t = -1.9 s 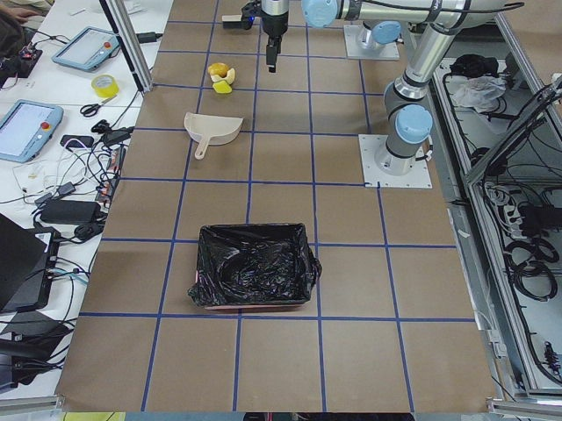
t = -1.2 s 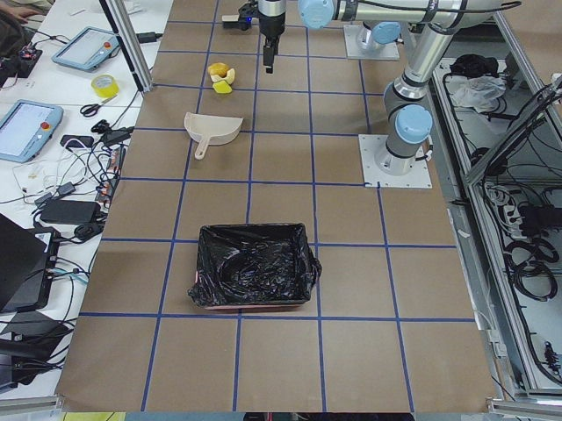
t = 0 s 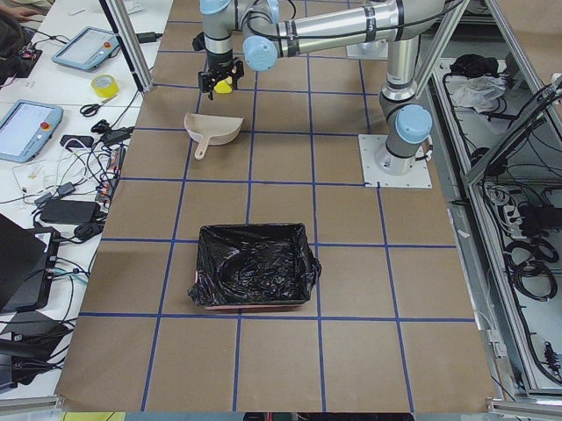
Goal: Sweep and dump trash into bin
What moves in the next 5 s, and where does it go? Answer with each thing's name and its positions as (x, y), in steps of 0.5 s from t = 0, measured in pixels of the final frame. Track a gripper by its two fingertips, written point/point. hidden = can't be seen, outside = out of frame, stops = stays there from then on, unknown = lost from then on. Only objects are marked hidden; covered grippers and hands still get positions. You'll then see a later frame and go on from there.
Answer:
robot's left gripper: (211, 100)/(233, 91) (192, 120)/(217, 118) (189, 137)/(213, 137) (185, 144)/(209, 145) (184, 146)/(207, 147) (184, 147)/(208, 148) (186, 147)/(210, 148) (187, 148)/(210, 149) (190, 149)/(212, 149) (194, 151)/(209, 152) (197, 152)/(205, 152)
robot's right gripper: outside (268, 6)/outside (268, 14)/(265, 4) (271, 18)/(268, 8) (272, 21)/(269, 13) (270, 19)/(270, 17) (268, 15)/(268, 14) (266, 15)/(266, 14) (268, 18)/(268, 16) (270, 23)/(269, 16) (270, 23)/(269, 18)

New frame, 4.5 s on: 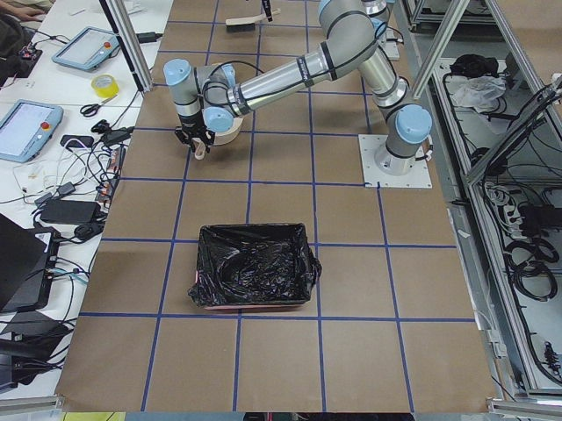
beige hand brush with black bristles: (246, 22) (245, 20) (244, 19) (242, 18) (235, 35) (228, 52) (230, 63) (231, 71) (233, 76) (234, 85) (234, 94)
robot's right gripper: (270, 23)/(269, 16) (269, 22)/(269, 18) (268, 20)/(268, 17) (266, 19)/(266, 16) (258, 35)/(258, 30) (253, 56)/(254, 52) (254, 68)/(255, 64) (257, 76)/(258, 72) (258, 83)/(260, 79) (257, 93)/(260, 90) (257, 102)/(259, 99)

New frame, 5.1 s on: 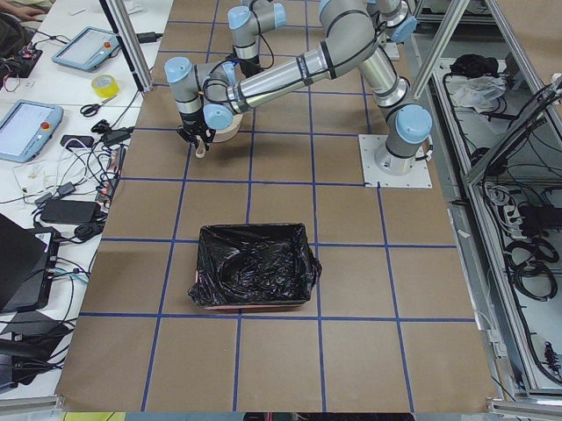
beige hand brush with black bristles: (234, 96) (234, 102) (232, 108) (226, 94) (220, 79) (213, 66) hidden hidden hidden hidden hidden
robot's right gripper: (257, 104)/(259, 100) (256, 112)/(258, 108) (253, 114)/(256, 111) (253, 112)/(256, 110) (252, 89)/(254, 85) (242, 71)/(243, 67) (237, 72)/(236, 68) (238, 79)/(237, 75) (245, 91)/(244, 86) (250, 102)/(249, 97) (249, 111)/(250, 107)

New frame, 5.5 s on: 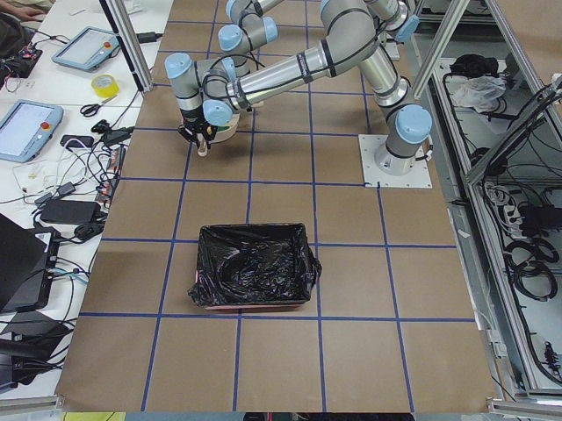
beige dustpan: (210, 128) (209, 128) (208, 128) (211, 131) (215, 134) (226, 155) (239, 183) (253, 216) (266, 249) (273, 270) (273, 276)
beige hand brush with black bristles: (228, 109) (222, 79) (215, 49) (221, 32) (230, 18) (234, 16) stops
yellow and green sponge: (221, 126) hidden hidden hidden hidden hidden (247, 186) (260, 218) (274, 251) (280, 272) (279, 277)
orange potato-shaped toy food: hidden hidden hidden hidden (208, 130) (219, 150) (232, 177) (245, 210) (258, 243) (264, 262) (263, 263)
pale yellow curved slice: hidden hidden hidden hidden (215, 126) (229, 146) (245, 174) (259, 206) (273, 238) (280, 258) (279, 264)
robot's left gripper: (200, 149)/(209, 149) (200, 149)/(209, 148) (200, 150)/(209, 149) (200, 156)/(208, 155) (202, 165)/(211, 164) (208, 187)/(218, 187) (227, 225)/(237, 225) (241, 262)/(253, 264) (242, 290)/(254, 293) (239, 309)/(251, 313) (234, 308)/(246, 313)
robot's right gripper: (249, 112)/(249, 107) (246, 90)/(246, 86) (239, 50)/(239, 46) (245, 22)/(245, 20) (251, 15)/(251, 12) (257, 15)/(257, 12) stops

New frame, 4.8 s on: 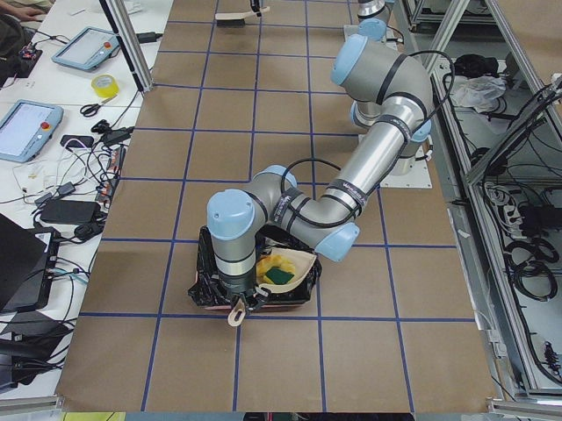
beige dustpan: (273, 275) (274, 277) (275, 279) (275, 281) (273, 282) (271, 284) (266, 279) (261, 275) (256, 270) (261, 262) (254, 231)
yellow and green sponge: (278, 276) (280, 279) (282, 280) (282, 279) (280, 278) (277, 277) (271, 280) (264, 282) (257, 285) (262, 284) (263, 283)
orange potato-shaped toy food: (263, 265) (264, 259) (268, 253) (272, 251) (276, 251) stops
robot's left gripper: (236, 308)/(248, 312) (234, 306)/(246, 311) (236, 300)/(248, 306) (237, 295)/(249, 301) (231, 291)/(242, 298) (225, 290)/(236, 297) (224, 277)/(235, 284) (226, 269)/(237, 275) (215, 252)/(225, 259) (219, 250)/(229, 257) (216, 238)/(225, 246)
robot's right gripper: (259, 18)/(259, 14) (259, 19)/(260, 16) (260, 20)/(260, 16) (260, 21)/(260, 16) (251, 12)/(251, 1) outside outside outside outside outside outside

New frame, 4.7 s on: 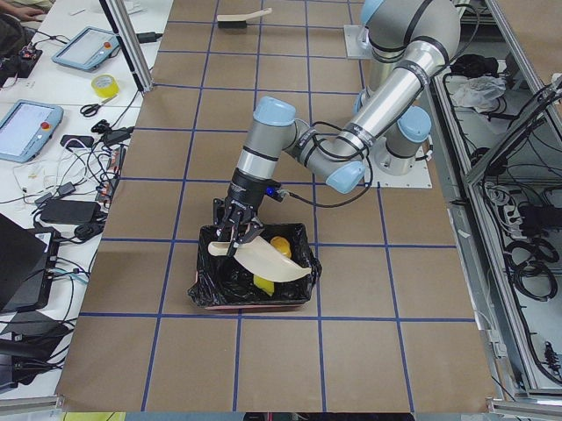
beige dustpan: (263, 260) (249, 214) (234, 168) (222, 145) (210, 129) (209, 124) (213, 127) (217, 128) stops
robot's left gripper: (219, 249)/(229, 256) (210, 225)/(219, 232) (196, 181)/(206, 186) (191, 155)/(201, 159) (192, 150)/(202, 152) (196, 145)/(205, 146) (200, 147)/(208, 147) (202, 147)/(211, 148) (203, 147)/(211, 147) (202, 147)/(213, 147) (197, 132)/(215, 133)

